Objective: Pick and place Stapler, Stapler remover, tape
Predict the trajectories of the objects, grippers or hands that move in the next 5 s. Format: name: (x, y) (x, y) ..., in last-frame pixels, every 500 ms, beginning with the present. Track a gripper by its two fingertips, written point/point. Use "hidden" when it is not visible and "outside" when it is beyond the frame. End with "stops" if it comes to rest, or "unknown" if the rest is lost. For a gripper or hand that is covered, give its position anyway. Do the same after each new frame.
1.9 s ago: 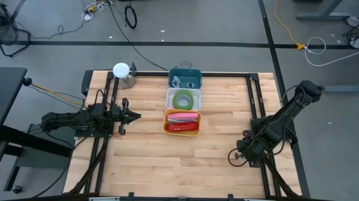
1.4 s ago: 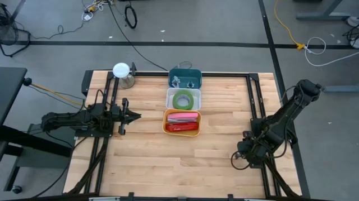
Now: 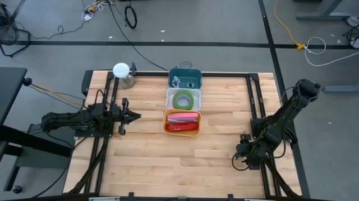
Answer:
black and metal staple remover: (240, 155) (240, 155) (240, 155) (239, 155) (238, 157) (230, 154) (220, 144) (213, 129) (206, 115) (204, 108) hidden
robot's right gripper: (242, 162)/(239, 151) (242, 161)/(239, 152) (242, 161)/(240, 154) (242, 161)/(240, 154) (242, 161)/(240, 155) (233, 160)/(231, 154) (223, 149)/(222, 143) (217, 137)/(216, 130) (211, 121)/(211, 114) (206, 109)/(207, 103) (197, 98)/(199, 91)

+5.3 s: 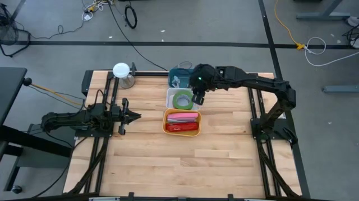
robot's right gripper: (193, 90)/(195, 84) (190, 81)/(192, 75) (188, 73)/(191, 68) (186, 80)/(188, 75) (186, 81)/(188, 76) (188, 79)/(190, 74) (188, 79)/(190, 74) (187, 79)/(190, 73) (186, 81)/(189, 75) (183, 83)/(184, 80) (175, 94)/(176, 93)

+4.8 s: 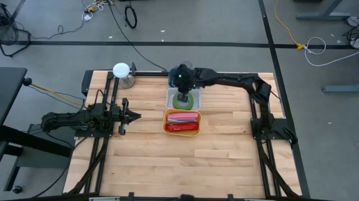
robot's right gripper: (179, 89)/(179, 86) (170, 99)/(170, 98) (165, 97)/(165, 97) (174, 106)/(174, 106) (194, 110)/(194, 110) (205, 115)/(205, 115) (211, 120)/(211, 120) (216, 120)/(216, 120) (219, 120)/(219, 120) (222, 122)/(222, 122) (223, 121)/(223, 121)

